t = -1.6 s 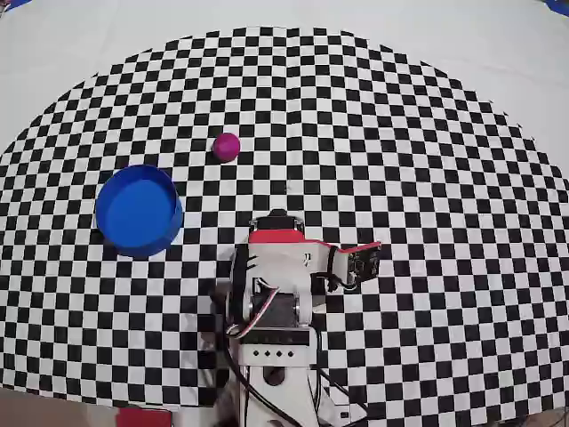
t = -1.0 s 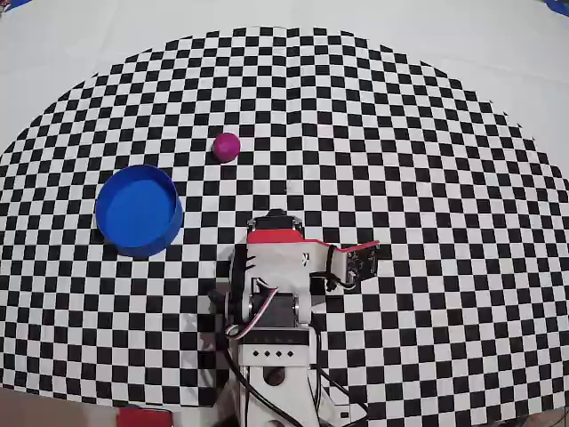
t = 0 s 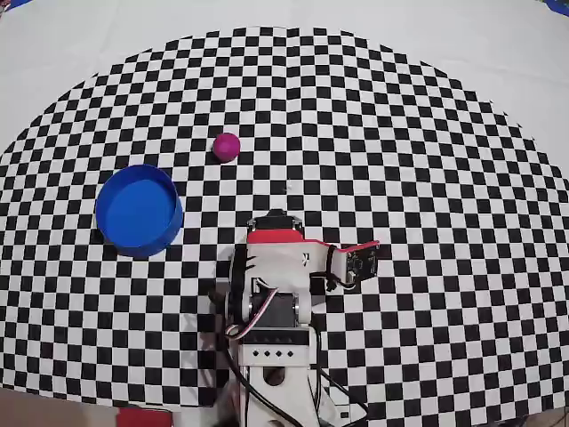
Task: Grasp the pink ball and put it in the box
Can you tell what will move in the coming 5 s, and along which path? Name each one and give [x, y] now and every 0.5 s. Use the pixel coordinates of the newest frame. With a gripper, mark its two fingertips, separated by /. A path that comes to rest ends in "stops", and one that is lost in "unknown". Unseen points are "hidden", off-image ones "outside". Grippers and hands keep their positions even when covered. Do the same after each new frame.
gripper: [282, 189]/[282, 189] [282, 189]/[282, 189] [282, 189]/[282, 189] [281, 189]/[281, 189] [281, 189]/[281, 189] [281, 189]/[281, 189] [281, 189]/[281, 189] [280, 168]/[280, 168] [283, 122]/[276, 115] [287, 105]/[249, 103] [287, 103]/[249, 105]

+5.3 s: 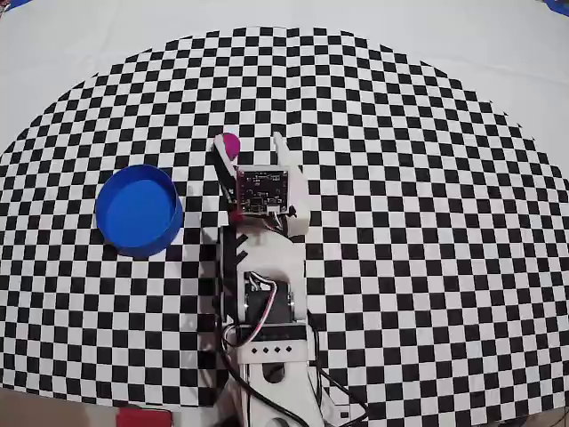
gripper: [274, 105]/[235, 108] [252, 107]/[214, 113] [236, 111]/[199, 120] [238, 118]/[202, 126] [238, 120]/[203, 128] [238, 128]/[205, 135] [245, 129]/[212, 136] [251, 121]/[218, 127] [253, 119]/[221, 124] [254, 113]/[222, 118] [253, 113]/[222, 118]

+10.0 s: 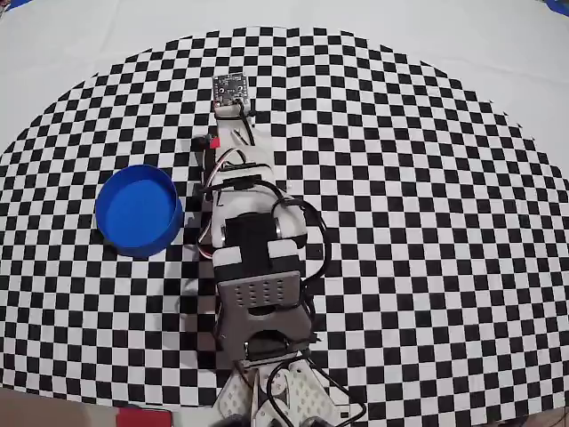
gripper: [243, 103]/[215, 108] [243, 108]/[216, 113] [243, 102]/[215, 108] [243, 105]/[216, 111] [243, 105]/[229, 108] [243, 104]/[229, 107] [242, 92]/[227, 94] [234, 85]/[219, 88] [235, 85]/[219, 89] [235, 84]/[218, 88] [192, 94]/[175, 100]

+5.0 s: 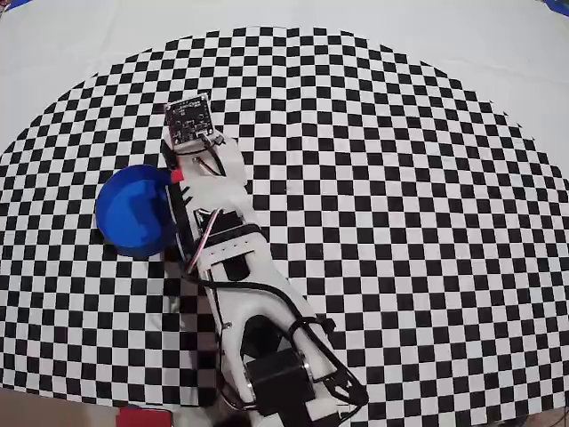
gripper: [192, 94]/[175, 100] [156, 107]/[140, 115] [137, 124]/[123, 132] [122, 139]/[109, 148] [118, 148]/[105, 159] [120, 151]/[106, 161] [122, 156]/[110, 166] [122, 156]/[110, 166] [123, 155]/[94, 178] [129, 122]/[93, 135] [219, 114]/[183, 104]

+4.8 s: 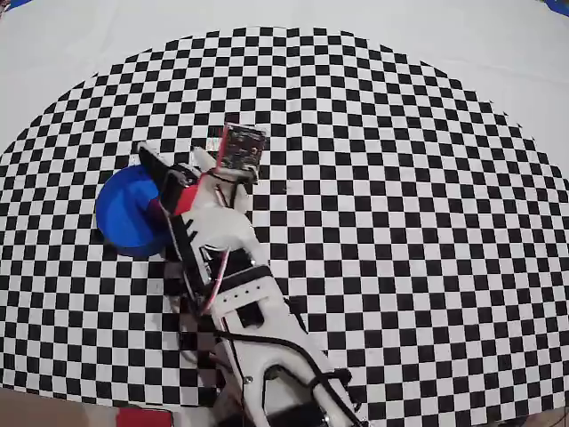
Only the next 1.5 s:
gripper: [179, 116]/[141, 116] [274, 121]/[253, 97] [280, 152]/[280, 151] [269, 182]/[269, 181]

